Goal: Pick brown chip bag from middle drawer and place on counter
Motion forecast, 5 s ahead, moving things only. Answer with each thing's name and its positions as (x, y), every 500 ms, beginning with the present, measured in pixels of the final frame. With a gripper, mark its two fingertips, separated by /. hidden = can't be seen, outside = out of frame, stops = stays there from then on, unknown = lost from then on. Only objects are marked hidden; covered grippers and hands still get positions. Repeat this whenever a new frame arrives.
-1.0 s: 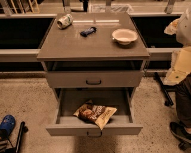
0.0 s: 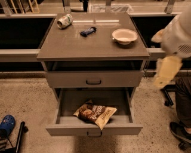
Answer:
brown chip bag: (95, 114) (95, 114) (95, 114) (95, 114) (95, 114) (95, 114) (93, 113) (91, 111) (90, 109) stops
robot gripper with yellow fingers: (156, 87)/(152, 40) (130, 108)/(129, 70) (126, 123)/(123, 87) (120, 132)/(117, 98) (109, 127)/(112, 98) (103, 124)/(109, 100) (98, 120)/(105, 103) (95, 115)/(100, 106) (93, 112)/(98, 105) (94, 113)/(97, 108) (97, 116)/(99, 108)

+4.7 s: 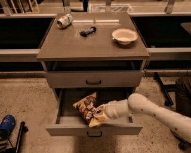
brown chip bag: (90, 110) (91, 108) (98, 91) (99, 65) (97, 42) (92, 18) (91, 11) (90, 12) (89, 19) (87, 32) (84, 42)
robot gripper with yellow fingers: (94, 116)/(97, 110) (99, 116)/(100, 108) (112, 99)/(114, 89) (112, 70)/(115, 59) (107, 42)/(110, 33) (100, 15)/(102, 8) (98, 6)/(101, 0) (95, 8)/(99, 1) (94, 17)/(98, 10) (91, 30)/(96, 22) (87, 40)/(90, 25)

